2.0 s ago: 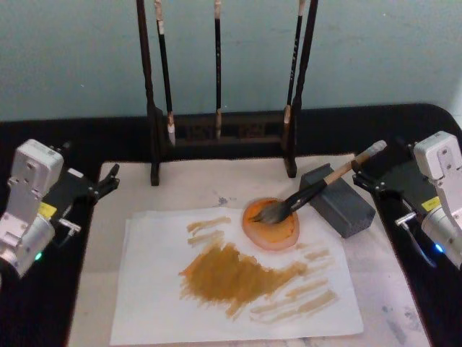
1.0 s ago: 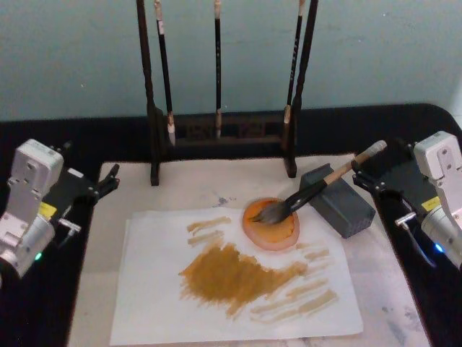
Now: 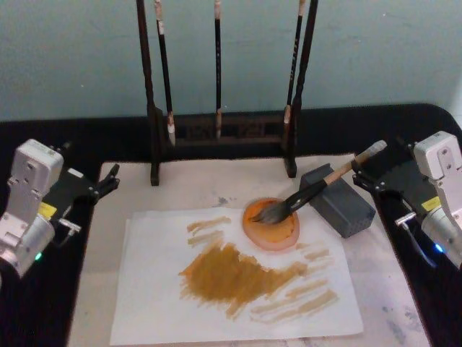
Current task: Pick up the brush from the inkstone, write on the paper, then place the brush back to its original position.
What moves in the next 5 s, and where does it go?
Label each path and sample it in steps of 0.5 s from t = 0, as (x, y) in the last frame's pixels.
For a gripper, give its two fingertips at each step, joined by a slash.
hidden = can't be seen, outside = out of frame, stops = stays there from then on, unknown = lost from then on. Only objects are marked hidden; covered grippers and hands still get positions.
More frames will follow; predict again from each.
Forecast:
robot's right gripper: (354, 161)/(396, 137) (354, 161)/(396, 137) (353, 160)/(395, 136) (355, 157)/(397, 145) (357, 155)/(390, 163) (351, 151)/(376, 168) (340, 144)/(363, 163) (339, 144)/(360, 165) (338, 145)/(360, 167) (340, 146)/(359, 165) (345, 151)/(354, 160)

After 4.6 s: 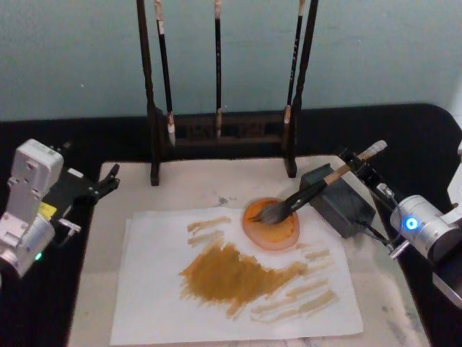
large calligraphy brush with wooden handle: (315, 187) (315, 187) (315, 186) (315, 186) (315, 169) (298, 162) (276, 158) (254, 154) (247, 161) (239, 166) (232, 176)
robot's right gripper: (340, 147)/(358, 164) (346, 153)/(353, 160) (348, 154)/(352, 159) (348, 154)/(352, 159) (344, 132)/(349, 135) (329, 110)/(335, 112) (298, 98)/(305, 97) (258, 108)/(265, 104) (243, 127)/(250, 121) (232, 134)/(238, 127) (222, 146)/(228, 138)

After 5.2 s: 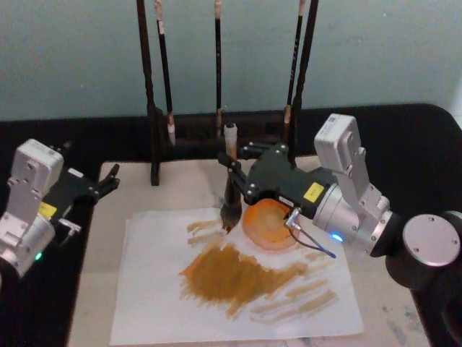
large calligraphy brush with wooden handle: (231, 180) (232, 189) (237, 197) (245, 189) (254, 180) (276, 158) (300, 150) (312, 161) (315, 172) (314, 178) (314, 181)
robot's right gripper: (220, 151)/(226, 144) (220, 164)/(226, 156) (226, 175)/(232, 166) (235, 181)/(241, 172) (242, 168)/(249, 159) (277, 117)/(284, 111) (325, 107)/(331, 108) (340, 125)/(343, 128) (346, 139)/(349, 142) (345, 144)/(348, 147) (344, 148)/(348, 151)

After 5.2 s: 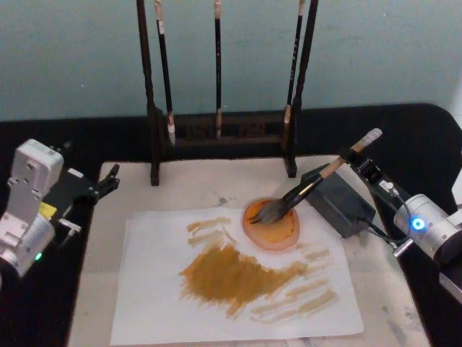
robot's right gripper: (344, 147)/(347, 151) (342, 144)/(348, 152) (338, 139)/(352, 156) (337, 138)/(353, 158) (343, 144)/(359, 164) (360, 154)/(379, 173) (349, 158)/(384, 161) (318, 175)/(359, 155) (316, 180)/(356, 157) stops

